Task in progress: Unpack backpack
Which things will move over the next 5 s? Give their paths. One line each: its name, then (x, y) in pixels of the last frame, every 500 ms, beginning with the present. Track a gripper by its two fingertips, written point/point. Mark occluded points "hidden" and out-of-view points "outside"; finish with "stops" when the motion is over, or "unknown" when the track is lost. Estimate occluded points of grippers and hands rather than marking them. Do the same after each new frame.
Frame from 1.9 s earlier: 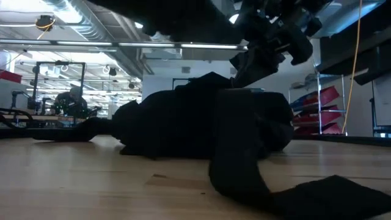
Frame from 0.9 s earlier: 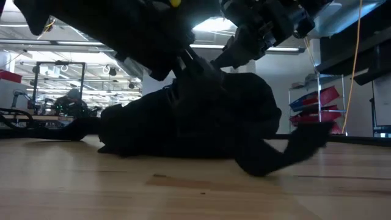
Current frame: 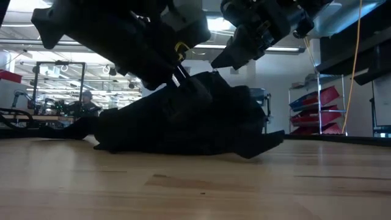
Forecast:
black backpack: (185, 117) (186, 117) (198, 113) stops
robot's left gripper: (190, 81)/(207, 108) (210, 95)/(210, 96) (235, 72)/(235, 72) (240, 73)/(240, 73) (236, 72)/(236, 72) stops
robot's right gripper: (213, 62)/(213, 62) (214, 61)/(214, 61) (211, 51)/(211, 51) (215, 69)/(215, 69) (233, 51)/(224, 68) (233, 64)/(231, 92) (240, 59)/(236, 78) (236, 72)/(236, 72) (254, 80)/(254, 80) (254, 82)/(248, 90) (243, 77)/(241, 81)

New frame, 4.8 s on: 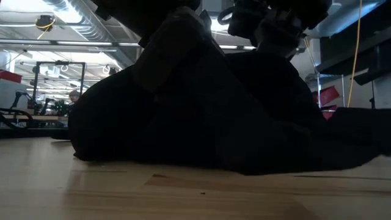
black backpack: (199, 112) (200, 112) (201, 111) (203, 108) (205, 105) (206, 103) (208, 102) (208, 102) (199, 104) (170, 110) (119, 120)
robot's left gripper: (236, 74)/(236, 74) (237, 74)/(237, 74) (238, 72)/(238, 72) (238, 72)/(238, 72) (245, 52)/(245, 52) (245, 47)/(245, 47) (246, 46)/(246, 46) (245, 46)/(245, 46) (238, 50)/(238, 50) (204, 80)/(204, 80) (103, 128)/(103, 128)
robot's right gripper: (249, 79)/(244, 88) (246, 82)/(245, 83) (244, 81)/(242, 85) (245, 85)/(245, 85) (236, 88)/(236, 88) (231, 93)/(231, 93) (227, 100)/(227, 100) (226, 101)/(226, 101) (225, 102)/(225, 101) (241, 76)/(230, 69) (283, 74)/(265, 74)

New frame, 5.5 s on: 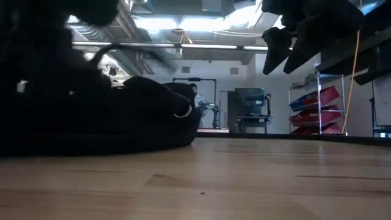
robot's left gripper: (12, 149)/(7, 149) (90, 111)/(57, 115) (146, 54)/(131, 46) (197, 37)/(200, 28) (192, 27)/(201, 15) (197, 36)/(202, 28) (199, 26)/(199, 26) (187, 13)/(187, 13) (117, 6)/(117, 6) (96, 20)/(96, 20) (93, 22)/(93, 22)
robot's right gripper: (284, 72)/(266, 74) (282, 76)/(264, 75) (266, 48)/(251, 56) (258, 7)/(245, 30) outside/(243, 21) (253, 1)/(244, 22) (249, 12)/(249, 12) (260, 9)/(260, 9) (318, 14)/(318, 14) (318, 17)/(318, 17) (318, 13)/(318, 13)

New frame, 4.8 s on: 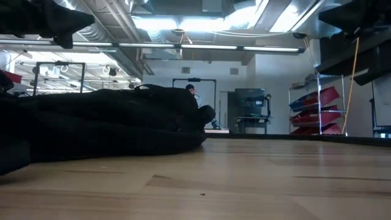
robot's left gripper: (95, 22)/(95, 22) (94, 41)/(94, 41) (95, 39)/(95, 39) (100, 49)/(100, 49) stops
robot's right gripper: (318, 16)/(318, 16) (316, 22)/(316, 22) (315, 36)/(315, 36) (311, 53)/(311, 53) stops

